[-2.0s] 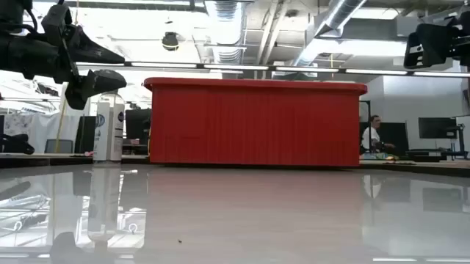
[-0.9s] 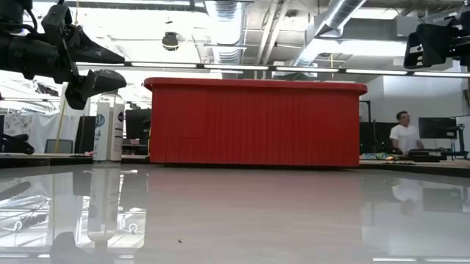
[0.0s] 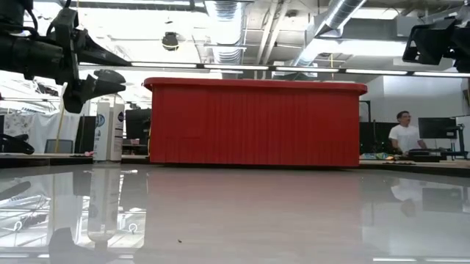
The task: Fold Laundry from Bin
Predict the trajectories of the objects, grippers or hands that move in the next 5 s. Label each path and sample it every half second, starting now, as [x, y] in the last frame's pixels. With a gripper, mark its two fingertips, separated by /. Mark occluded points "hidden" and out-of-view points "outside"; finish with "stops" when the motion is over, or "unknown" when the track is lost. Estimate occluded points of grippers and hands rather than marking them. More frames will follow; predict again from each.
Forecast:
robot's left gripper: [125, 87]/[126, 65] [125, 87]/[127, 67] [126, 83]/[125, 62] [126, 40]/[118, 9] outside outside outside outside outside outside outside
robot's right gripper: [458, 34]/[416, 37] [448, 26]/[411, 28] outside/[400, 7] outside/[378, 13] outside outside outside [219, 43]/[227, 49] [216, 106]/[225, 107] [222, 123]/[226, 123] [234, 70]/[234, 70]

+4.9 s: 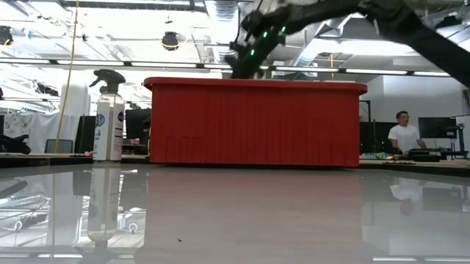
pale pink cloth: hidden [245, 79] [232, 18] [269, 2] [413, 6] [417, 9] [385, 45] [353, 82] [321, 119] [289, 157] [289, 157]
robot's left gripper: outside [155, 5]/outside [159, 3]/outside outside outside outside outside [192, 17]/outside [192, 25]/outside [193, 52]/[197, 26] [199, 84]/[205, 61]
robot's right gripper: [230, 83]/[230, 83] [238, 31]/[239, 31] outside outside outside outside outside [338, 40]/[338, 41] outside [311, 78]/[311, 103] [293, 47]/[291, 62]

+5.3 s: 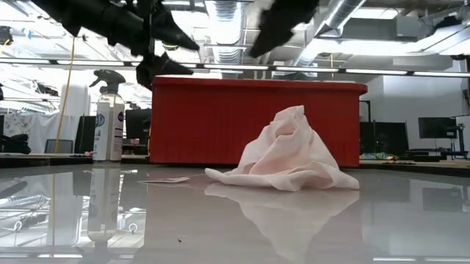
pale pink cloth: [289, 157] [289, 157] [290, 158] [289, 155] [280, 156] [272, 160] [272, 160] [272, 160] [273, 160] [275, 160] [280, 148]
robot's left gripper: [194, 71]/[199, 49] [168, 54]/[169, 32] [166, 55]/[167, 33] [165, 58]/[166, 37] [165, 58]/[166, 37] [165, 58]/[166, 37] [165, 59]/[166, 38] stops
robot's right gripper: [254, 50]/[249, 60] [237, 136]/[231, 136] [243, 160]/[238, 153] [256, 175]/[254, 172] [233, 144]/[232, 140] [247, 156]/[242, 150] [240, 153]/[239, 152] [234, 152]/[229, 152] [242, 162]/[236, 158] [241, 155]/[241, 155] [268, 102]/[268, 102]

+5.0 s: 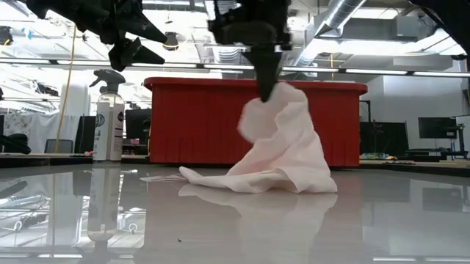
pale pink cloth: [281, 147] [286, 147] [316, 143] [345, 139] [368, 136] [365, 134] [362, 137] [376, 149] [392, 156] [389, 161] [386, 166]
robot's left gripper: [165, 61]/[167, 41] [182, 70]/[179, 45] [195, 68]/[190, 40] [217, 69]/[213, 43] [289, 119]/[292, 101] [310, 167]/[316, 168] [284, 189]/[285, 189] [270, 191]/[270, 191] [261, 194]/[261, 194] [255, 188]/[255, 188] [249, 190]/[250, 191]
robot's right gripper: [272, 102]/[272, 101] [285, 96]/[285, 96] [309, 14]/[309, 14] [326, 78]/[326, 78] [340, 85]/[340, 85] [336, 79]/[336, 79] [341, 80]/[341, 81] [391, 101]/[394, 102] [457, 116]/[468, 117] [345, 124]/[353, 126] [335, 147]/[336, 149]

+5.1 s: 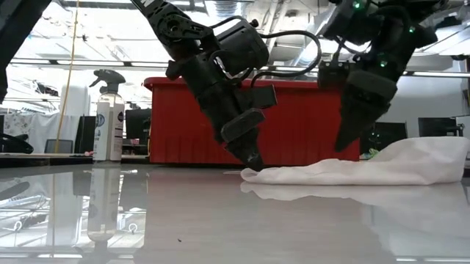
pale pink cloth: [386, 166] [386, 166] [386, 166] [380, 169] [375, 172] [369, 175] [371, 185] [370, 184] [368, 183] stops
robot's left gripper: [250, 190]/[250, 190] [252, 189]/[252, 189] [252, 188]/[252, 189] [253, 188]/[254, 188] [253, 188]/[254, 188] [248, 189]/[248, 190] [247, 189]/[248, 189] [243, 190]/[244, 191] [239, 186]/[240, 186] [236, 181]/[237, 181] [237, 180]/[238, 181]
robot's right gripper: [333, 150]/[334, 153] [325, 170]/[324, 168] [328, 166]/[328, 166] [356, 127]/[356, 127] [440, 128]/[433, 136] [415, 123]/[406, 139] [414, 194]/[407, 199] [417, 135]/[418, 143] outside [455, 146]/outside [438, 162]/outside

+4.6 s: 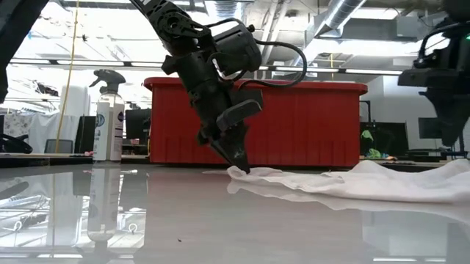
pale pink cloth: [365, 182] [365, 182] [368, 180] [377, 176] [386, 172] [383, 168] [359, 165] [334, 167] [323, 169] stops
robot's left gripper: [237, 181]/[237, 181] [237, 180]/[238, 180] [238, 180]/[239, 180] [239, 179]/[240, 179] [240, 179]/[241, 179] [240, 179]/[241, 179] [233, 149]/[234, 149] [216, 141]/[216, 141] [199, 156]/[205, 155] [310, 94]/[314, 72] [315, 155]/[321, 146]
robot's right gripper: [446, 146]/outside [435, 166]/[469, 167] [453, 174]/[456, 174] [435, 146]/[435, 146] [380, 129]/[381, 130] [352, 124]/[353, 124] [362, 128]/[363, 128] [363, 128]/[364, 128] [363, 128]/[364, 128] [366, 129]/[367, 129] [367, 129]/[368, 129]

